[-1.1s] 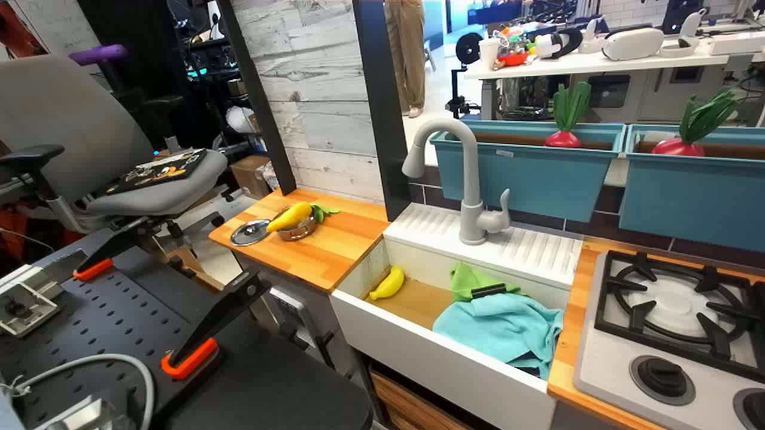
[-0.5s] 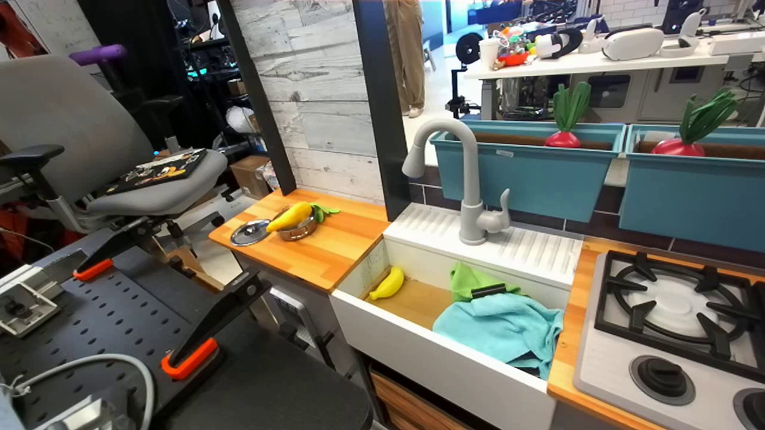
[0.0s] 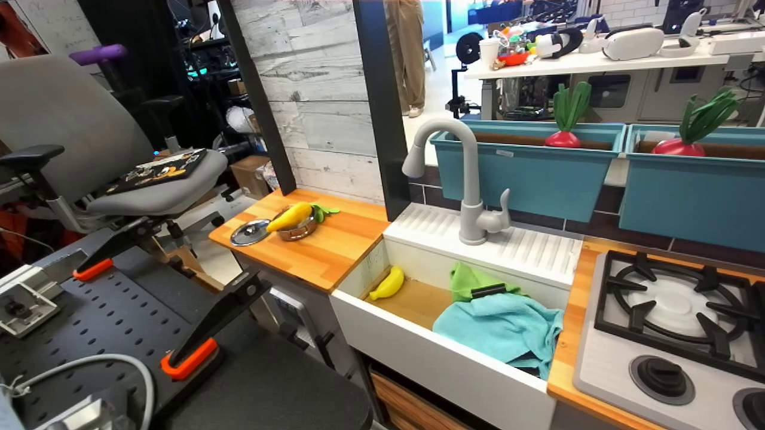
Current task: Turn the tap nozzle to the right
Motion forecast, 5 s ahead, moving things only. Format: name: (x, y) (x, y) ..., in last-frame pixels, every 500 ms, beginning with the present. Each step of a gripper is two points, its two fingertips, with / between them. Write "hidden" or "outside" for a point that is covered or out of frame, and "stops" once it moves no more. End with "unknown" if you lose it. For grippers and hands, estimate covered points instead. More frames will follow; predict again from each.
gripper: outside outside outside outside outside (344, 58)/(334, 35) (386, 82)/(377, 52) (412, 128)/(404, 96) (421, 156)/(413, 123) (428, 155)/(420, 123) (427, 152)/(424, 141)

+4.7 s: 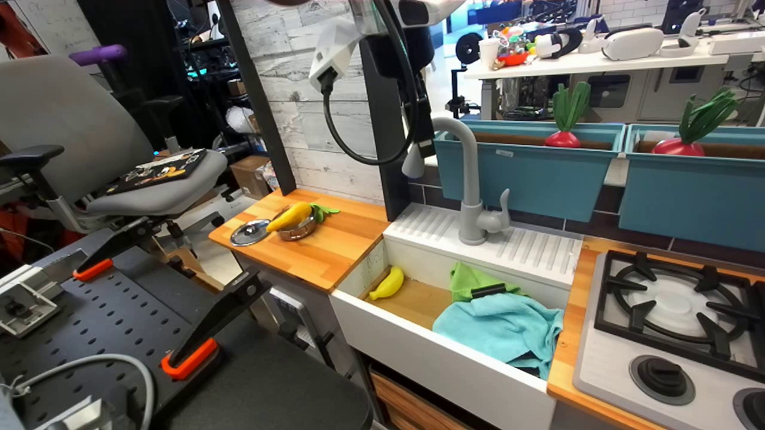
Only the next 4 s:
gripper: (428, 156)/(421, 129) (425, 145)/(424, 141) (425, 146)/(424, 144) (424, 152)/(423, 150) (428, 158)/(426, 156) (432, 161)/(430, 159) (436, 164)/(431, 160) (486, 157)/(439, 139) (427, 84)/(364, 77)

